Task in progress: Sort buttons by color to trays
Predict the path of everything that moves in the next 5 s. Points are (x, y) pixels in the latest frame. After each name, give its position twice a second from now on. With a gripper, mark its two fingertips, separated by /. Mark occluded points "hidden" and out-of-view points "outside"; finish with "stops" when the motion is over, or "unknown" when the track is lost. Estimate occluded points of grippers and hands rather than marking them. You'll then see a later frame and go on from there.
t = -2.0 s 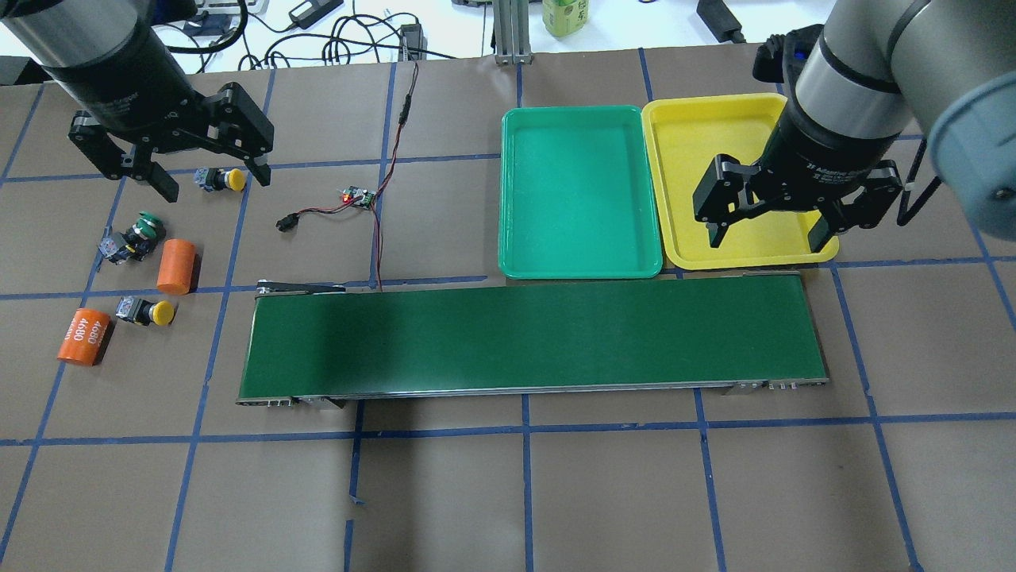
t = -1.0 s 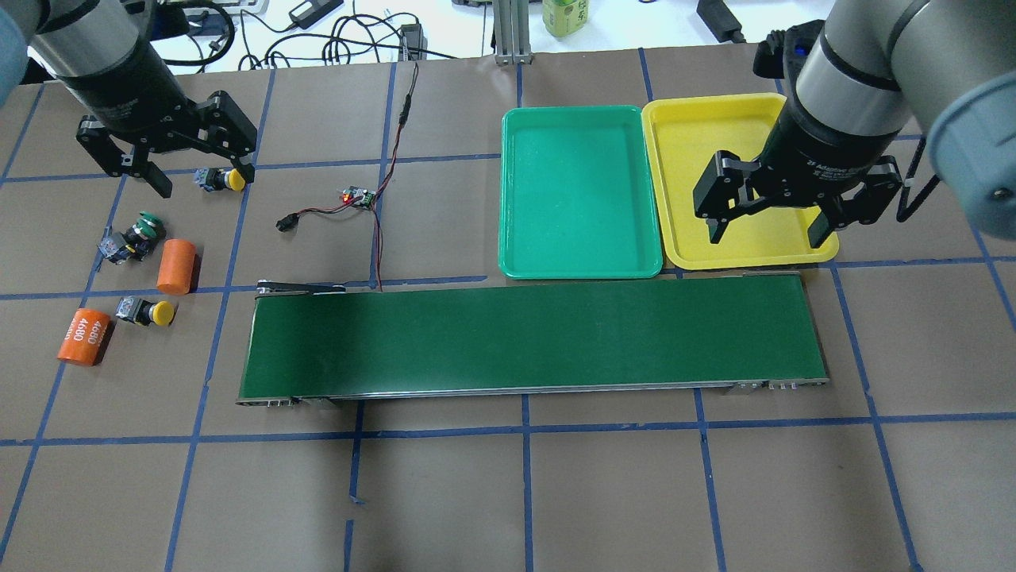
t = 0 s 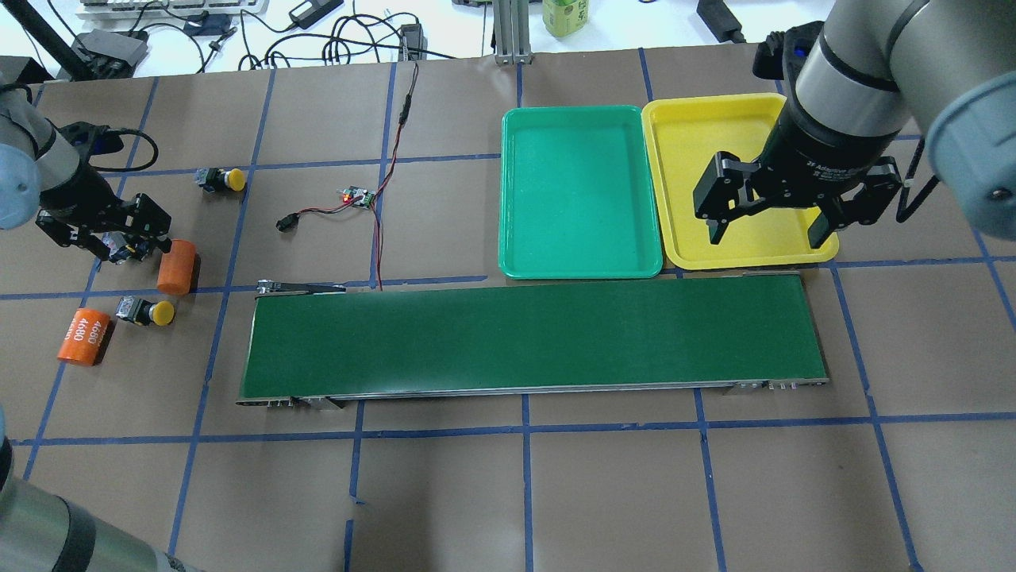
plain orange cylinder: (176, 267) (176, 267) (175, 268) (175, 268) (202, 245) (256, 280) (295, 319) (315, 333) (329, 336) (339, 335) (349, 334)
robot's left gripper: (108, 255)/(166, 247) (127, 259)/(180, 255) (144, 271)/(192, 266) (166, 274)/(192, 271) (204, 238)/(230, 243) (246, 274)/(264, 292) (291, 314)/(301, 340) (309, 332)/(315, 361) (300, 287)/(315, 342) (233, 200)/(247, 252) (191, 163)/(187, 211)

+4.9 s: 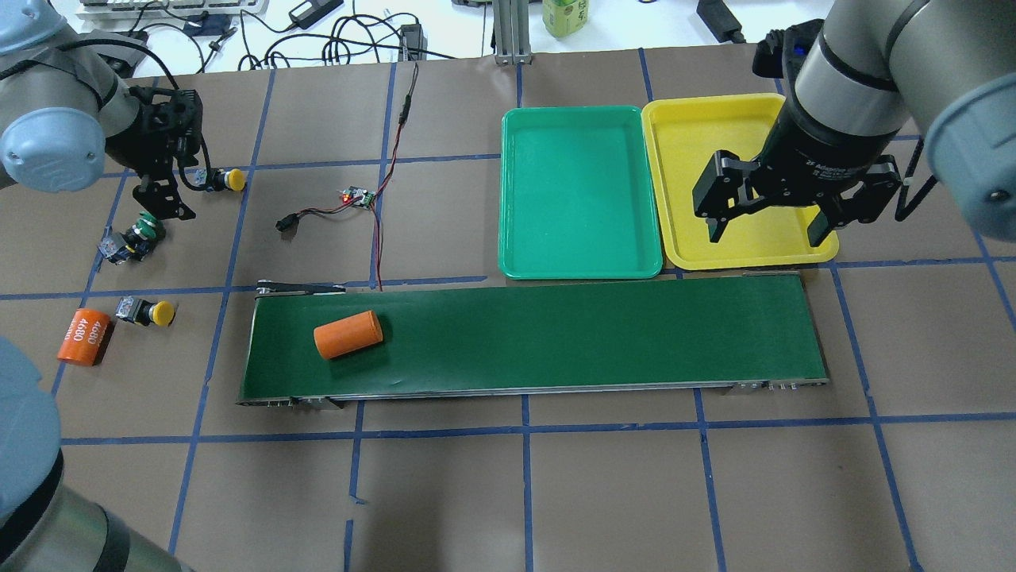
plain orange cylinder: (348, 334) (359, 334) (368, 334) (382, 332) (392, 332) (406, 331) (420, 331) (431, 331) (441, 330) (452, 329) (464, 329)
yellow push button: (221, 180) (221, 180) (221, 180) (221, 180) (218, 187) (229, 197) (255, 228) (300, 289) (331, 311) (349, 319) (360, 319)
robot's left gripper: (192, 166)/(189, 215) (194, 147)/(187, 192) (207, 151)/(201, 193) (213, 163)/(207, 204) (215, 178)/(211, 203) (215, 174)/(213, 194) (251, 224)/(251, 245) (292, 286)/(295, 309) (323, 306)/(328, 334) (298, 272)/(312, 327) (194, 242)/(198, 296)
robot's right gripper: (716, 234)/(806, 238) (716, 233)/(806, 238) (716, 233)/(806, 238) (715, 232)/(805, 236) (716, 232)/(806, 236) (715, 232)/(805, 236) (717, 231)/(807, 235) (713, 215)/(803, 220) stops

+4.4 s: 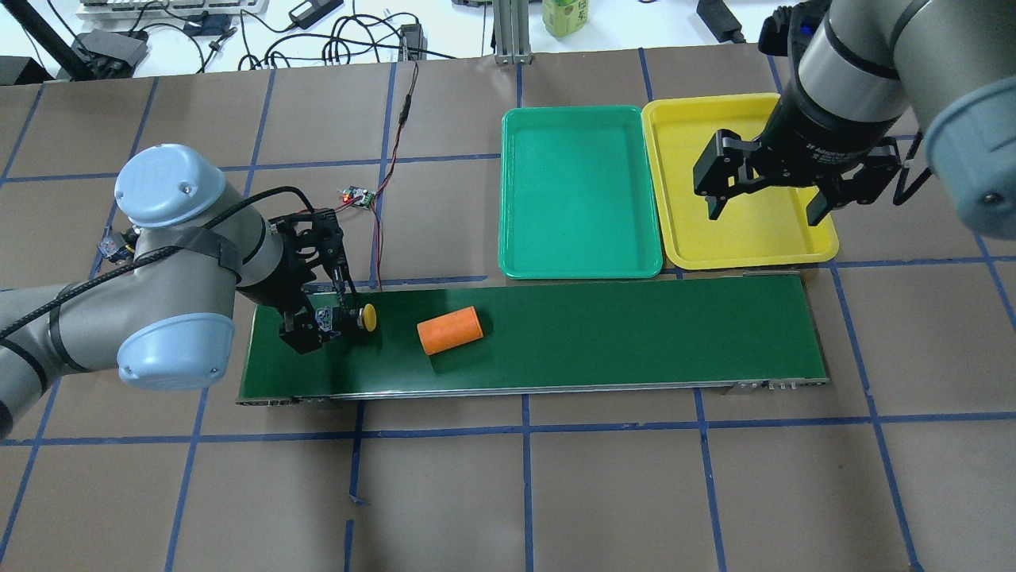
plain orange cylinder: (449, 329) (461, 329) (473, 329) (485, 329) (500, 328) (515, 327) (528, 326) (542, 326) (556, 326) (570, 325) (584, 325)
yellow push button: (346, 319) (357, 319) (369, 319) (380, 319) (394, 319) (408, 318) (421, 317) (436, 316) (448, 315) (462, 315) (475, 315)
yellow push button: hidden hidden hidden (146, 311) (146, 311) (146, 311) (144, 300) (200, 276) (292, 303) (325, 315) (343, 324)
robot's left gripper: (311, 284)/(323, 337) (218, 242)/(226, 296) (150, 254)/(144, 307) (129, 276)/(116, 327) (140, 281)/(128, 330) (148, 288)/(138, 333) (144, 292)/(139, 315) (195, 269)/(193, 294) (290, 297)/(293, 322) (324, 314)/(329, 355) (286, 268)/(297, 322)

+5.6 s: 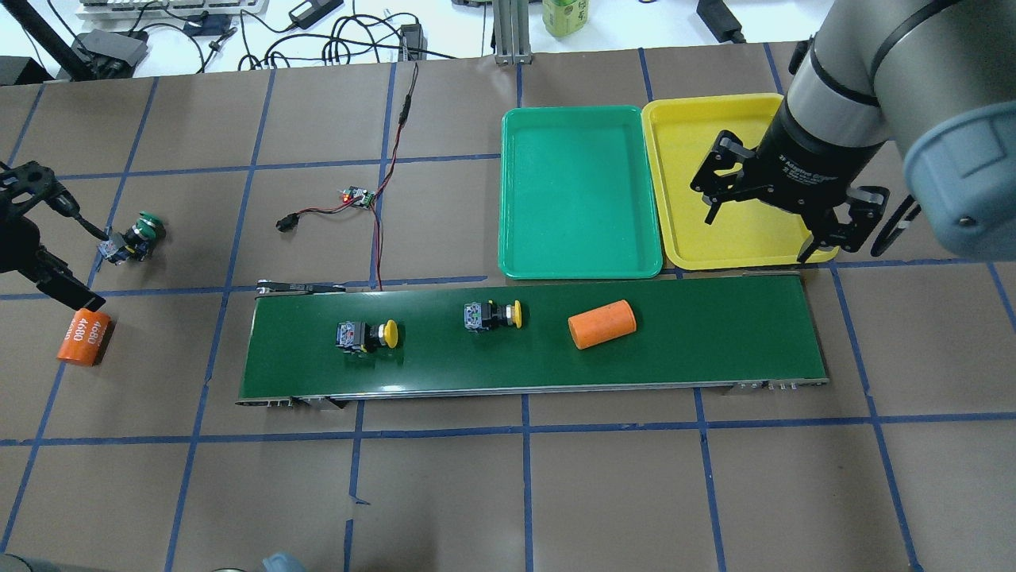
plain orange cylinder: (602, 324) (616, 323) (631, 323) (643, 321) (657, 321) (671, 321) (683, 320) (694, 320) (706, 319) (716, 319) (727, 319)
orange cylinder with white numbers: (84, 337) (84, 337) (89, 340) (90, 324) (196, 317) (295, 314) (318, 324) (341, 335) (355, 334) (365, 334) (379, 337)
yellow push button: (492, 315) (506, 315) (521, 313) (534, 313) (547, 313) (559, 313) (571, 312) (582, 312) (594, 311) (604, 311) (617, 310)
yellow push button: (367, 335) (381, 335) (396, 334) (407, 334) (420, 333) (433, 332) (444, 332) (456, 332) (468, 332) (478, 331) (490, 330)
robot's left gripper: (63, 270)/(99, 304) (52, 296)/(96, 312) (76, 330)/(117, 337) (83, 317)/(110, 323) (190, 289)/(213, 305) (308, 301)/(322, 327) (335, 317)/(340, 347) (338, 318)/(342, 358) (290, 265)/(305, 321) (142, 228)/(170, 270) (80, 213)/(110, 246)
robot's right gripper: (714, 216)/(796, 251) (712, 221)/(767, 280) (712, 224)/(765, 284) (711, 225)/(764, 285) (711, 226)/(764, 285) (711, 226)/(765, 285) (711, 226)/(765, 285) (711, 226)/(765, 285) (708, 226)/(761, 286) (684, 223)/(732, 282) (650, 243)/(684, 302)

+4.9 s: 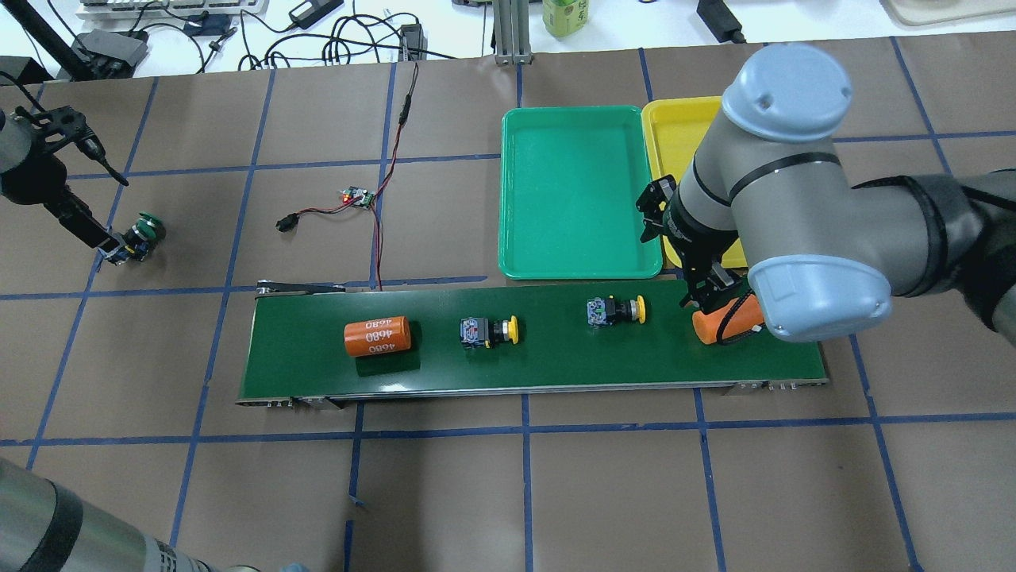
plain orange cylinder: (727, 319) hidden hidden hidden hidden (781, 305) (790, 305) (804, 304) (830, 294) (846, 287) (846, 285)
orange cylinder with white numbers: (378, 337) (388, 336) (398, 334) (408, 334) (420, 334) (429, 333) (441, 332) (453, 332) (465, 332) (476, 332) (487, 331)
yellow push button: (616, 310) (627, 310) (637, 310) (647, 310) (652, 308) (659, 258) (703, 206) (735, 195) (735, 202) hidden hidden
yellow push button: (489, 331) (500, 330) (510, 329) (521, 329) (532, 329) (541, 329) (553, 328) (566, 327) (577, 327) (589, 327) (600, 326)
green push button: (125, 243) (125, 243) (125, 243) (126, 239) (160, 240) (238, 272) (306, 315) (340, 342) (353, 344) (365, 343) (376, 343)
robot's left gripper: (83, 212)/(112, 246) (86, 223)/(117, 252) (100, 238)/(131, 263) (108, 242)/(122, 254) (140, 244)/(159, 252) (247, 289)/(273, 293) (311, 342)/(338, 341) (313, 347)/(347, 343) (232, 281)/(296, 274) (117, 231)/(177, 222) (87, 206)/(140, 203)
robot's right gripper: (652, 239)/(688, 298) (642, 263)/(673, 319) (638, 275)/(669, 328) (638, 284)/(668, 333) (643, 300)/(657, 323) (647, 239)/(662, 261) (707, 176)/(724, 194) (728, 181)/(746, 197) (724, 161)/(769, 196) (720, 156)/(770, 196) (678, 194)/(728, 239)

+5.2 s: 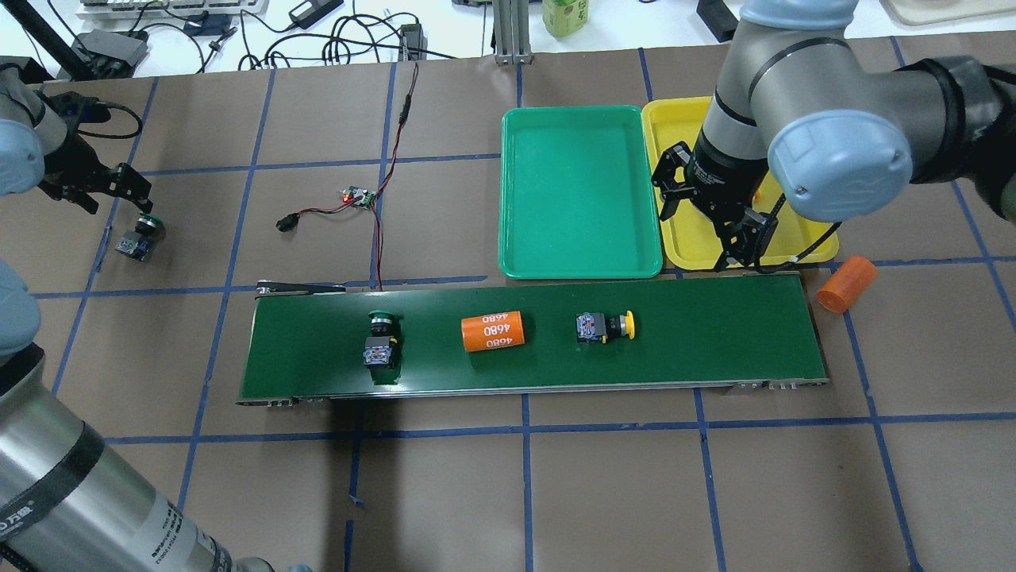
orange cylinder with white numbers: (492, 331) (503, 331) (516, 330) (527, 329) (539, 329) (548, 329) (560, 328) (571, 327) (583, 327) (595, 327) (602, 326)
yellow push button: (605, 326) (616, 326) (629, 326) (640, 324) (651, 324) (661, 324) (676, 320) (700, 273) (726, 214) (746, 174) (746, 183)
green push button: (381, 343) (392, 342) (405, 342) (415, 340) (426, 339) (437, 338) (447, 337) (458, 336) (469, 336) (481, 335) (487, 335)
green push button: (140, 237) (140, 237) (140, 237) (147, 232) (208, 257) (295, 304) (328, 330) (343, 336) (356, 336) (367, 336) (373, 335)
robot's left gripper: (94, 209)/(145, 209) (110, 229)/(155, 235) (119, 246)/(145, 251) (132, 247)/(153, 250) (187, 266)/(213, 267) (282, 319)/(310, 316) (319, 350)/(346, 346) (291, 316)/(350, 307) (246, 231)/(322, 221) (224, 229)/(306, 218) (212, 219)/(296, 212)
robot's right gripper: (670, 218)/(719, 265) (658, 248)/(699, 297) (636, 258)/(671, 310) (634, 268)/(666, 320) (640, 284)/(671, 336) (649, 306)/(681, 357) (662, 319)/(679, 343) (685, 253)/(703, 276) (699, 169)/(719, 188) (736, 169)/(756, 185) (737, 168)/(779, 198)

